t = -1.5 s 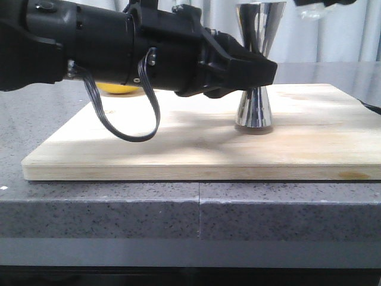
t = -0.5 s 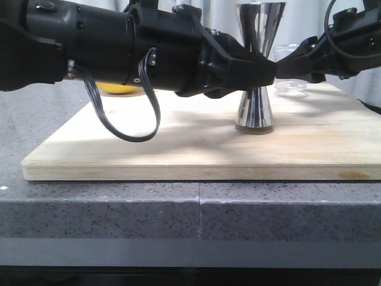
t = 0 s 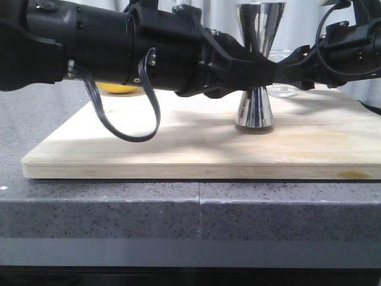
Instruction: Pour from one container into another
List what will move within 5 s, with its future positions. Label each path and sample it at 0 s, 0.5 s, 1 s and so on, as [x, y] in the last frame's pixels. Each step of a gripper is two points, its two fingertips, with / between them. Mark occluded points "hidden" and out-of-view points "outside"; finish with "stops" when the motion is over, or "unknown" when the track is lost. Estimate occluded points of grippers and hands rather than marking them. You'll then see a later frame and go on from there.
steel double-cone jigger: [257, 65] [257, 65] [257, 65] [256, 65] [254, 64] [229, 61] [200, 58] [191, 57] [193, 61] [191, 64] [196, 64]
robot's left gripper: [268, 72]/[276, 74] [268, 72]/[276, 74] [268, 72]/[276, 74] [268, 72]/[276, 74] [268, 72]/[276, 74] [239, 68]/[247, 69] [201, 63]/[207, 64] [200, 63]/[206, 64] [202, 67]/[208, 68] [201, 71]/[207, 72] [206, 73]/[212, 74]
robot's right gripper: [274, 74]/[290, 69] [274, 73]/[291, 68] [273, 73]/[291, 68] [269, 71]/[293, 64] [277, 27]/[303, 22] outside outside outside stops

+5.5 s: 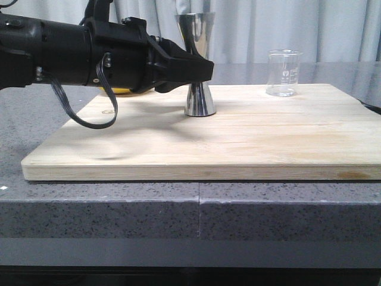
robot's left gripper: [209, 73]/[215, 74] [209, 73]/[215, 74] [210, 73]/[216, 73] [213, 74]/[219, 75] [213, 75]/[221, 76] [212, 71]/[227, 74] [212, 74]/[227, 79] [201, 74]/[215, 79] [201, 67]/[215, 72] [179, 63]/[190, 67] [133, 9]/[144, 8]

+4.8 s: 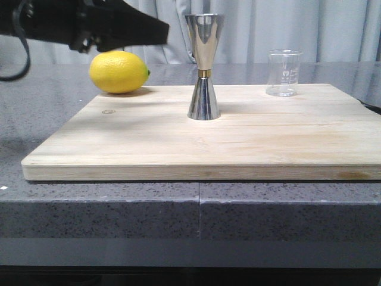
robot's left gripper: [155, 34]/[166, 35] outside outside outside outside outside outside outside outside outside outside

